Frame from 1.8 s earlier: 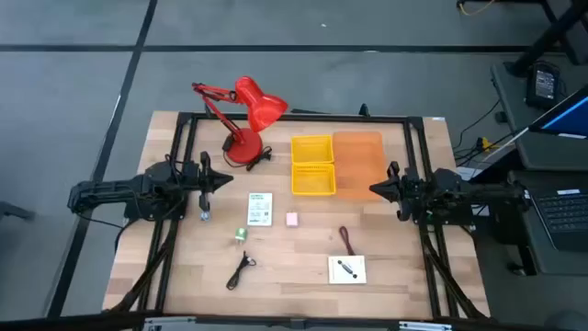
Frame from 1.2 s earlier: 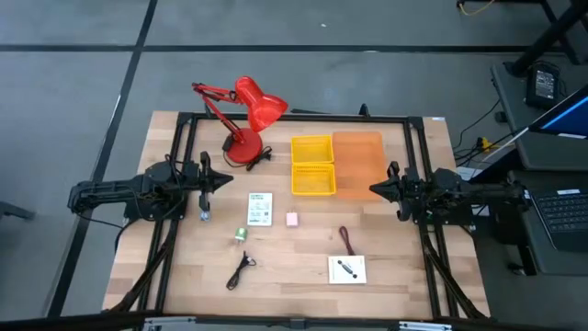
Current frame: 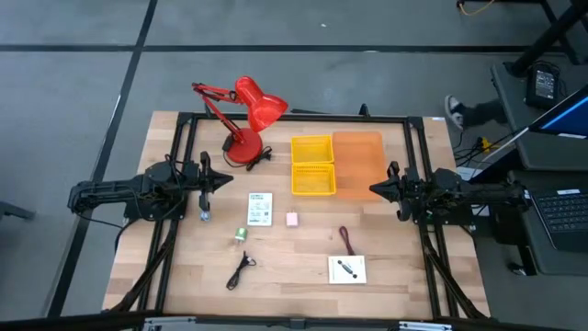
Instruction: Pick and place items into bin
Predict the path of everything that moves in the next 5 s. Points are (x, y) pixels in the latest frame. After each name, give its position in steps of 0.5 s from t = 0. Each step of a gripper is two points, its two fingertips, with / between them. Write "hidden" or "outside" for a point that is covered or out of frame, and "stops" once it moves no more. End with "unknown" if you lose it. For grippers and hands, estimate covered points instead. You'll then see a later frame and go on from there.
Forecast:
robot's left gripper: (233, 178)/(233, 179) (233, 178)/(233, 179) (233, 178)/(233, 179) (233, 178)/(233, 179) (233, 176)/(233, 176) (233, 176)/(233, 176) (233, 175)/(233, 175) (235, 168)/(235, 168) (250, 175)/(250, 175) (255, 178)/(255, 178) (258, 179)/(258, 179)
robot's right gripper: (370, 188)/(370, 188) (370, 188)/(370, 188) (370, 188)/(370, 188) (370, 188)/(370, 188) (370, 188)/(370, 188) (370, 188)/(370, 188) (372, 185)/(372, 185) (369, 171)/(369, 171) (362, 164)/(362, 164) stops

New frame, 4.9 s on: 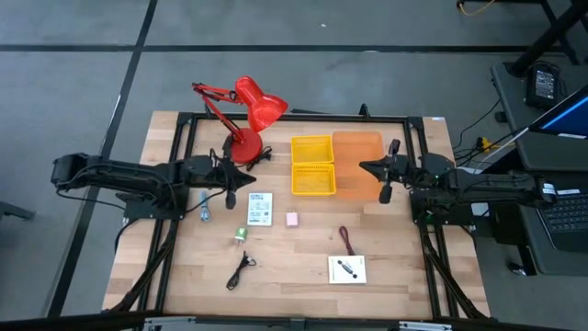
robot's left gripper: (257, 180)/(257, 180) (262, 180)/(263, 184) (266, 185)/(266, 193) (266, 198)/(265, 204) (265, 209)/(265, 209) (265, 222)/(265, 222) (270, 221)/(270, 221) (273, 213)/(273, 213) stops
robot's right gripper: (360, 163)/(360, 163) (357, 164)/(357, 164) (355, 163)/(355, 163) (353, 174)/(353, 174) (348, 197)/(348, 197) (354, 220)/(354, 220) (363, 244)/(363, 244) (373, 255)/(373, 255) (373, 252)/(373, 252) (365, 256)/(369, 252) (361, 262)/(369, 256)

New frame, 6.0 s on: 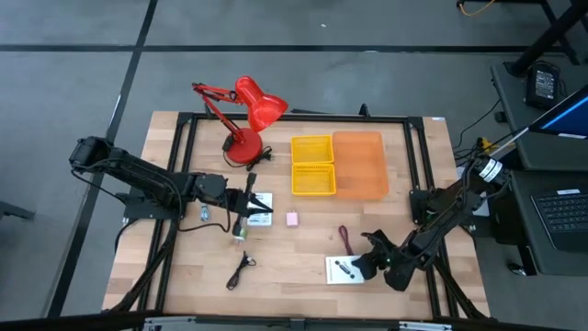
white box with adapter picture: (345, 269) (343, 270) (341, 271) (338, 261) (334, 243) (338, 229) (343, 201) (347, 174) (353, 157) (361, 156) (363, 161)
robot's right gripper: (353, 263)/(360, 259) (353, 263)/(358, 259) (354, 262)/(355, 261) (352, 254)/(352, 254) (351, 236)/(351, 236) (356, 224)/(356, 224) (363, 200)/(364, 200) (363, 175)/(363, 175) (368, 154)/(368, 153) (377, 145)/(378, 145) (374, 158)/(374, 158)

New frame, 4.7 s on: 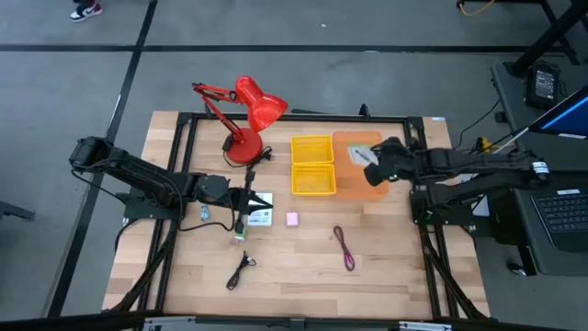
white box with adapter picture: (365, 155) (362, 165) (358, 170) (356, 172) (355, 175) stops
robot's left gripper: (273, 207)/(273, 207) (273, 207)/(273, 207) (273, 207)/(273, 207) (273, 207)/(273, 207) (273, 207)/(273, 207) (273, 207)/(273, 207) (271, 206)/(271, 206) (268, 211)/(268, 211) (260, 211)/(259, 212) (251, 207)/(251, 207) (245, 208)/(245, 208)
robot's right gripper: (376, 153)/(377, 153) (373, 160)/(374, 159) (365, 165)/(366, 165) (366, 163)/(367, 162) (367, 165)/(370, 163) (359, 153)/(363, 150) (350, 153)/(350, 153) (329, 176)/(329, 176) (315, 189)/(315, 189) (282, 198)/(282, 198) (270, 201)/(270, 201)

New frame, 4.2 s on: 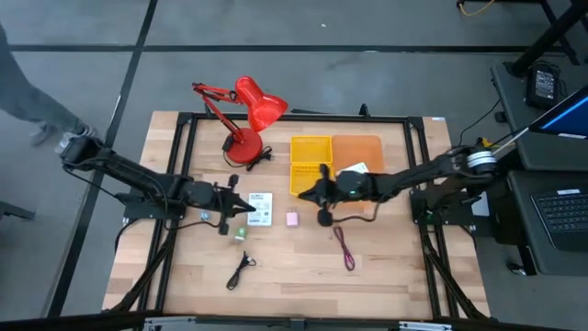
robot's left gripper: (256, 210)/(256, 210) (247, 207)/(247, 207) (245, 209)/(245, 209) (245, 208)/(245, 209) (245, 206)/(245, 208) (245, 204)/(245, 207) (244, 202)/(245, 207) (242, 198)/(246, 201) (247, 202)/(252, 205) (251, 205)/(255, 208) (258, 206)/(260, 208)
robot's right gripper: (298, 196)/(298, 196) (277, 198)/(277, 198) (273, 205)/(273, 205) stops

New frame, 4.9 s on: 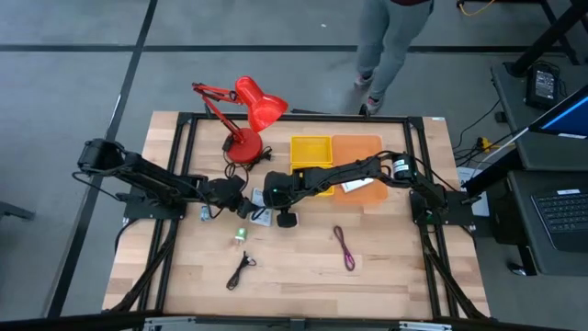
white box with printed label: (262, 207) (261, 199) (259, 191) (261, 185) (277, 187) (293, 188) (306, 187) (315, 186) (318, 185) (322, 180) (344, 165)
robot's left gripper: (257, 206)/(260, 209) (259, 202)/(260, 203) (256, 192)/(257, 193) (255, 181)/(255, 183) (265, 184)/(265, 186) (286, 188)/(286, 190) (299, 185)/(299, 188) (310, 185)/(310, 188) (311, 185)/(310, 190) (301, 182)/(299, 189) (290, 192)/(290, 192)
robot's right gripper: (273, 207)/(273, 207) (277, 206)/(277, 206) (283, 199)/(283, 199) (300, 189)/(300, 189) (321, 189)/(321, 189) (322, 190)/(322, 190) (322, 193)/(322, 187) (322, 194)/(321, 185) (322, 187)/(322, 186) (328, 179)/(328, 178) (351, 167)/(352, 166)

